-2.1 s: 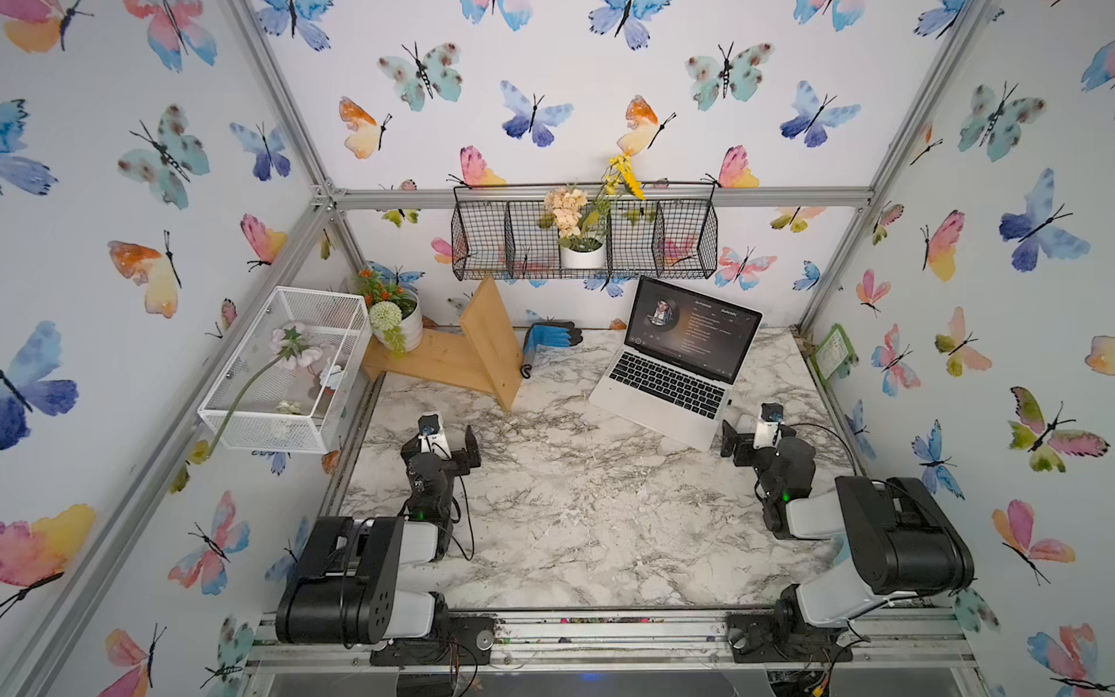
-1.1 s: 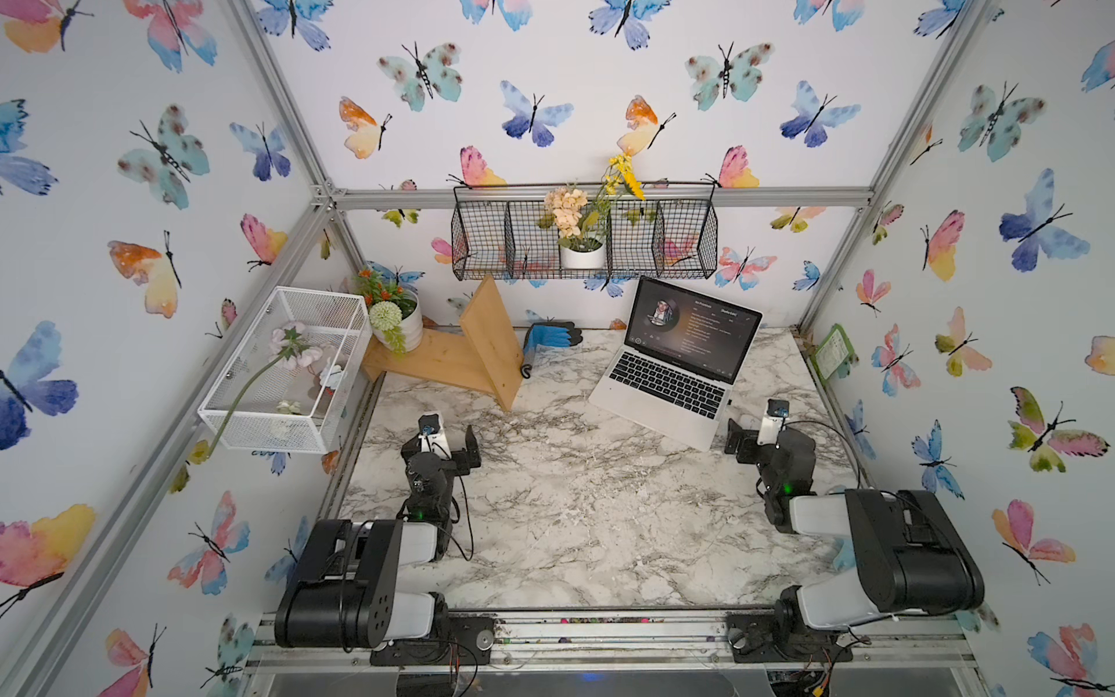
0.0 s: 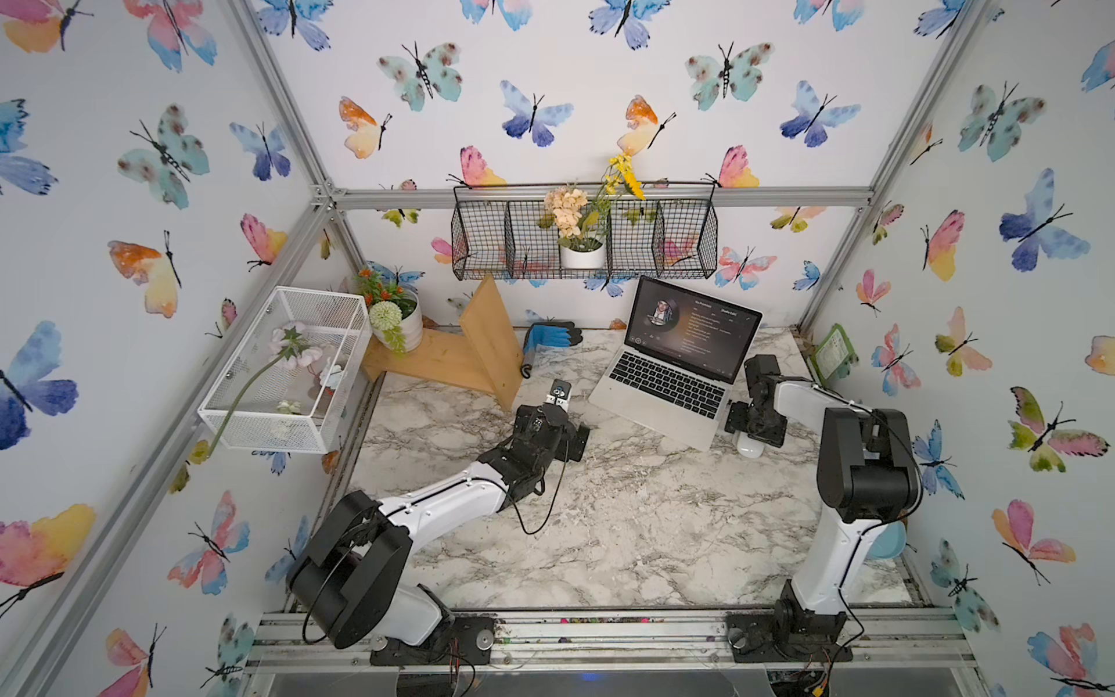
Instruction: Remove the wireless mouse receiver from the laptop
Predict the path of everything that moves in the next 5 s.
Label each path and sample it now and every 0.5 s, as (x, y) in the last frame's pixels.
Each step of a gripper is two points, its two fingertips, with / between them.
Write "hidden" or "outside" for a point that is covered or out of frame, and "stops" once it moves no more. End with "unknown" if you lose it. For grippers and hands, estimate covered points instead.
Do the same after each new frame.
white wireless mouse: (751, 439) (749, 437) (747, 436) (746, 436) (748, 436) (754, 415) (665, 435) (614, 468) (603, 485) (605, 485) (605, 473)
robot's left gripper: (539, 411)/(581, 426) (537, 411)/(579, 426) (530, 410)/(573, 422) (529, 410)/(573, 422) (527, 410)/(571, 422) (516, 409)/(561, 418) (525, 415)/(558, 438) (569, 442)/(581, 492) (607, 465)/(602, 503) (611, 480)/(607, 499) (597, 454)/(599, 466)
robot's right gripper: (736, 431)/(768, 441) (738, 424)/(762, 430) (737, 416)/(769, 424) (729, 433)/(765, 441) (733, 431)/(763, 437) (736, 408)/(767, 416) (626, 441)/(637, 446) (617, 475)/(613, 477) (601, 489)/(596, 491) (613, 472)/(608, 474) (667, 395)/(685, 399)

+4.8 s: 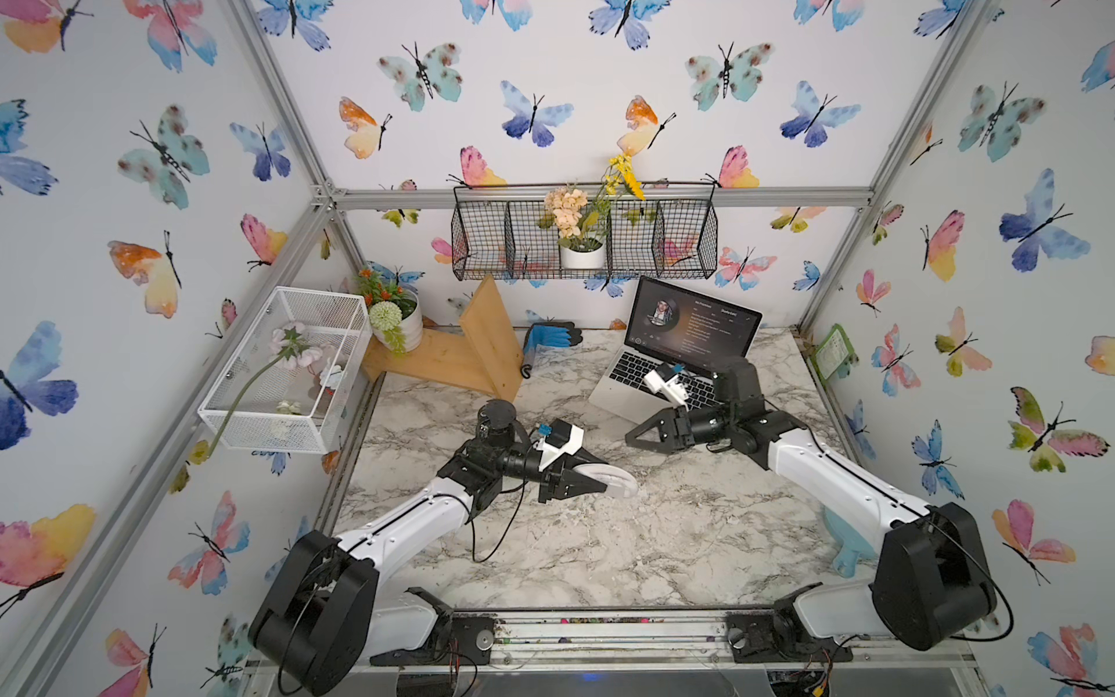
robot's left gripper: (607, 468)/(605, 485) (600, 455)/(603, 461) (606, 462)/(611, 464) (609, 459)/(621, 467) (591, 413)/(607, 422) (562, 409)/(577, 408) (556, 414)/(575, 416) (556, 417)/(575, 419) stops
robot's right gripper: (628, 438)/(628, 441) (755, 409)/(777, 423) (753, 399)/(777, 409) (742, 403)/(765, 389) (736, 415)/(750, 400) (732, 415)/(744, 400) (728, 408)/(738, 395) (726, 407)/(733, 396) stops

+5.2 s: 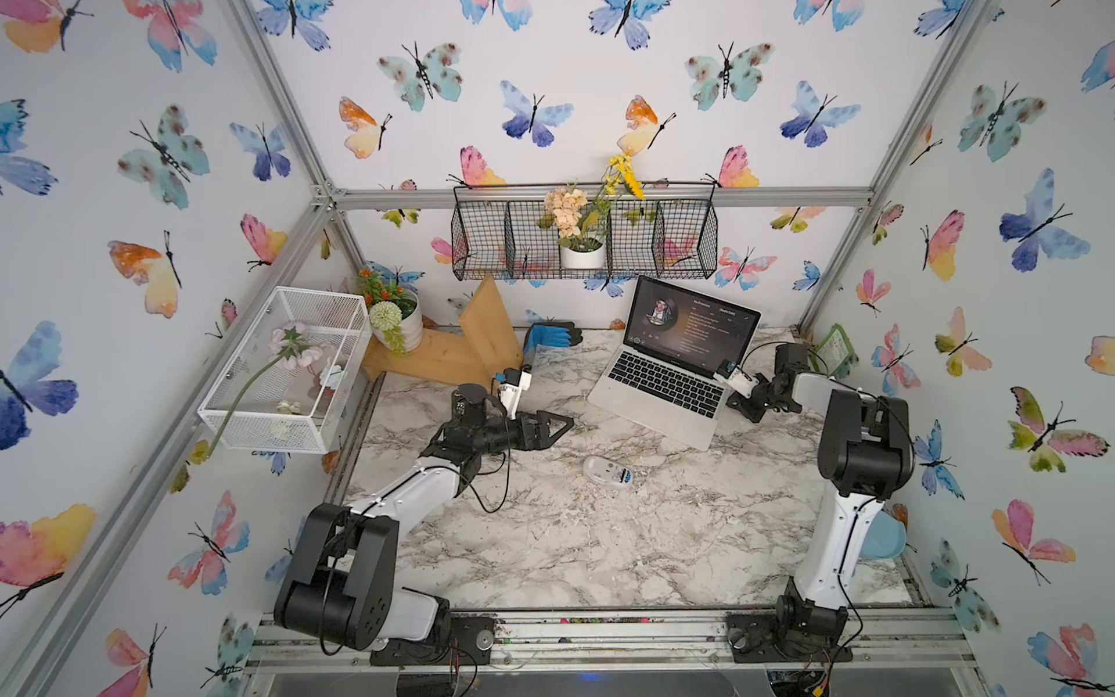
robot's left gripper: (551, 421)/(573, 422) (545, 420)/(567, 420) (537, 424)/(559, 421) (534, 417)/(557, 417) (533, 414)/(557, 416) (533, 412)/(556, 416) (532, 412)/(556, 416) (532, 412)/(556, 416) (532, 412)/(556, 416) (533, 412)/(556, 415) (544, 396)/(570, 397)

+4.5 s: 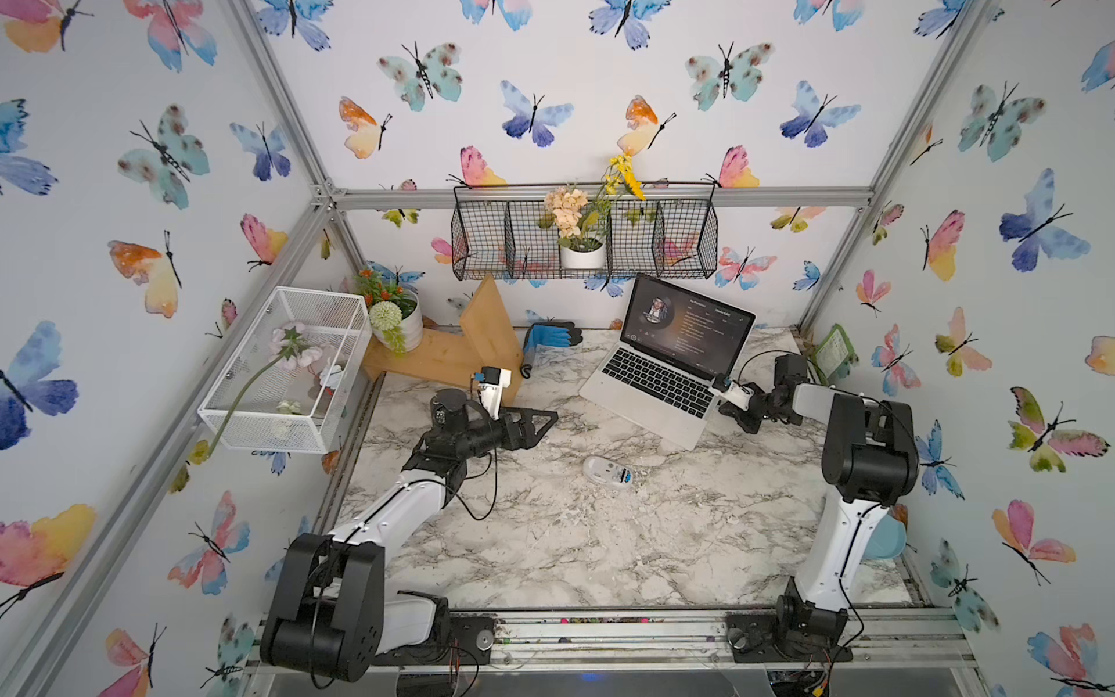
silver laptop: (667, 361) (667, 361) (667, 361) (667, 361) (666, 362) (658, 376) (642, 391) (640, 398) stops
small black USB receiver: (720, 403) (720, 403) (720, 403) (720, 403) (719, 404) (715, 413) (704, 425) (700, 433) stops
robot's left gripper: (533, 412)/(556, 415) (544, 396)/(570, 397) (573, 390)/(593, 392) (573, 394)/(595, 397) (566, 388)/(589, 393) (557, 394)/(582, 399) (561, 394)/(584, 398) (564, 411)/(581, 412) (556, 408)/(575, 408) (554, 417)/(572, 416) (555, 417)/(572, 418)
robot's right gripper: (721, 413)/(721, 412) (727, 409)/(731, 404) (743, 367)/(760, 366) (731, 328)/(748, 322) (719, 340)/(720, 338) (713, 355)/(714, 352) (689, 365)/(690, 358) (700, 377)/(714, 357) (711, 417)/(723, 394) (705, 444)/(714, 422) (700, 453)/(709, 431)

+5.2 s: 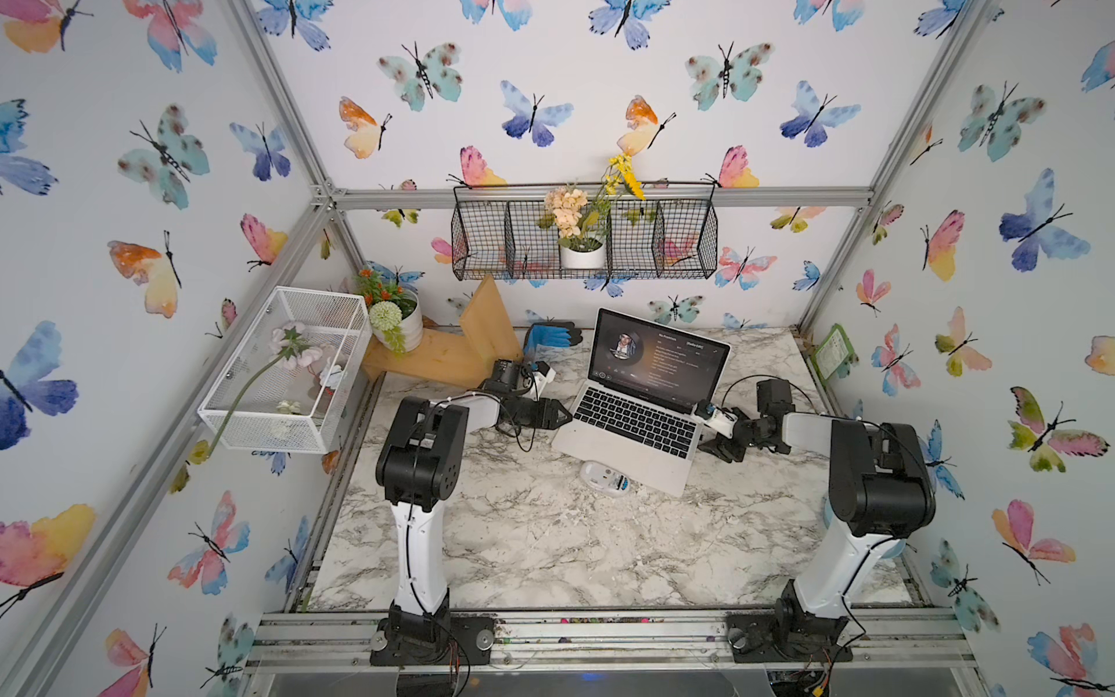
small black USB receiver: (700, 437) (699, 437) (699, 437) (698, 437) (697, 437) (697, 437) (697, 437) (697, 437) (714, 444) (714, 420) hidden
robot's left gripper: (556, 417)/(571, 418) (556, 416)/(571, 418) (556, 416)/(571, 418) (556, 416)/(571, 418) (556, 417)/(570, 418) (558, 417)/(563, 418) (563, 415)/(564, 415) (563, 414)/(564, 414) (563, 414)/(564, 414) (529, 420)/(551, 422) (543, 455)/(568, 452)
robot's right gripper: (700, 448)/(708, 426) (699, 444)/(704, 424) (699, 443)/(702, 431) (699, 443)/(701, 435) (699, 442)/(700, 436) (699, 441)/(700, 437) (700, 442)/(701, 437) (702, 442)/(703, 437) (718, 448)/(719, 443) (718, 418)/(720, 413) (631, 438)/(632, 435)

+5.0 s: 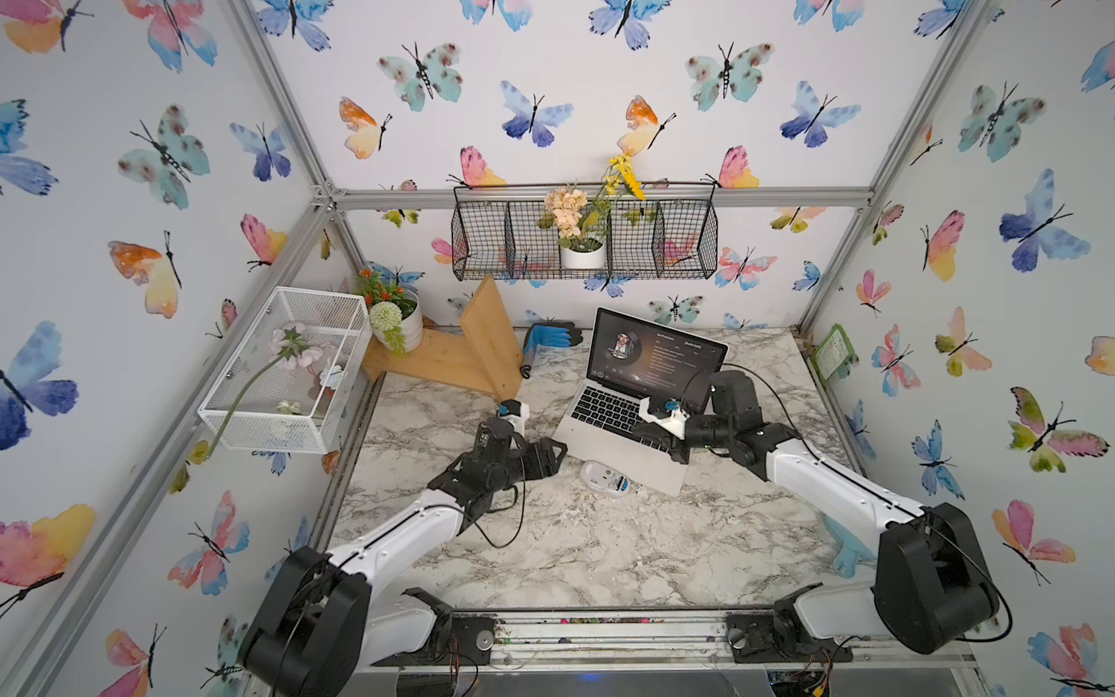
robot's left gripper: (538, 450)/(563, 445) (501, 470)/(527, 460) (438, 416)/(465, 399) (425, 441)/(452, 422) (453, 446)/(480, 432) (483, 414)/(508, 408) (545, 351)/(554, 351) (555, 341)/(559, 341) (541, 344)/(544, 345) (545, 342)/(546, 342) (543, 359)/(543, 359)
robot's right gripper: (635, 431)/(636, 428) (624, 458)/(626, 449) (621, 442)/(629, 425) (610, 426)/(621, 410) (543, 371)/(550, 365) (563, 365)/(563, 364) (595, 332)/(596, 332) (619, 353)/(621, 352) (641, 350)/(643, 349) (642, 353)/(644, 351) (648, 346)/(650, 344)

